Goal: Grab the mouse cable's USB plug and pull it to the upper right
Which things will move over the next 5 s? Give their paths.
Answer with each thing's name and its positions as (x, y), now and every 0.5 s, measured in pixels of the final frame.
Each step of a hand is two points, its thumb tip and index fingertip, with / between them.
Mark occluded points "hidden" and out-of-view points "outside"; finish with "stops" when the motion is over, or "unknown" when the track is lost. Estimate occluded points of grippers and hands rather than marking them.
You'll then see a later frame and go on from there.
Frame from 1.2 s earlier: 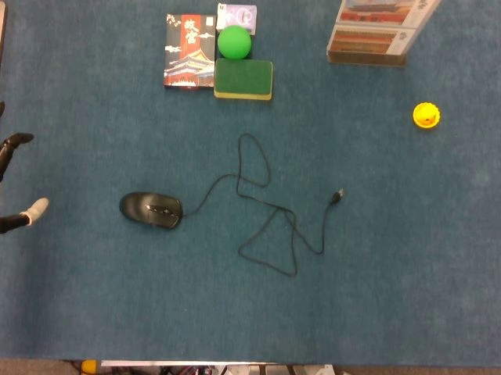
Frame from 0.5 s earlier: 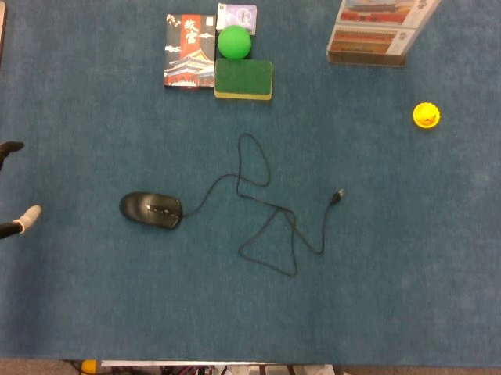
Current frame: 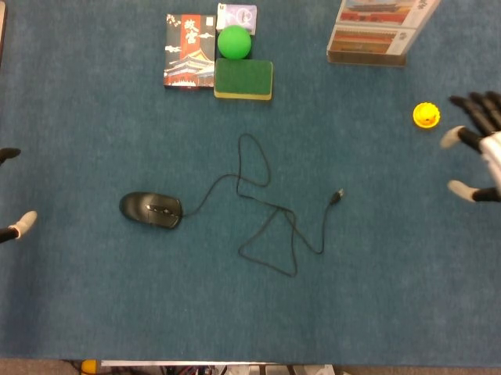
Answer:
black mouse cable with USB plug: (270, 209) (270, 209) (270, 209) (270, 209) (270, 209) (270, 209) (270, 209) (270, 210) (271, 209) (275, 202) (287, 186)
left robot hand: (34, 213)/(20, 152) (37, 214)/(23, 152) (36, 216)/(22, 155) (36, 218)/(20, 158) (35, 220)/(19, 160) (33, 221)/(17, 161) (31, 223)/(13, 164) (29, 224)/(12, 165) (29, 224)/(11, 165) (29, 221)/(11, 162) (34, 212)/(17, 153)
right robot hand: (450, 184)/(443, 145) (392, 181)/(378, 159) (366, 195)/(348, 178) (354, 201)/(337, 186) (347, 204)/(329, 191) (341, 206)/(325, 194) (340, 205)/(328, 196) (339, 206)/(333, 201) (339, 205)/(337, 200) (346, 185)/(345, 179) (369, 149)/(370, 142)

